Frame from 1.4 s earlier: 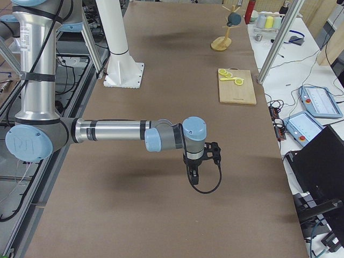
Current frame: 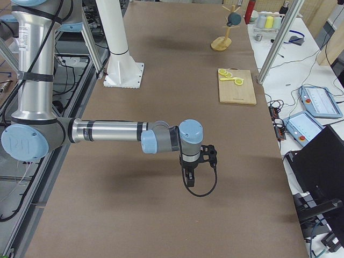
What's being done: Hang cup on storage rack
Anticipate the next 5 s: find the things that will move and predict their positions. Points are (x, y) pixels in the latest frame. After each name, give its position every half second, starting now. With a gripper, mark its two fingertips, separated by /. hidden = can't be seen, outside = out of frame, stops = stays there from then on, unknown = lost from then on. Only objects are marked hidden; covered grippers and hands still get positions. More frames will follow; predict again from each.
robot's left gripper: outside outside/(190, 1) outside/(187, 3) stops
robot's right gripper: (188, 166)/(190, 184) (187, 167)/(189, 185) (186, 168)/(188, 186) (186, 168)/(188, 186) (185, 168)/(187, 186) (183, 167)/(184, 185) (181, 166)/(181, 185) (179, 167)/(179, 186) (177, 169)/(177, 188) stops

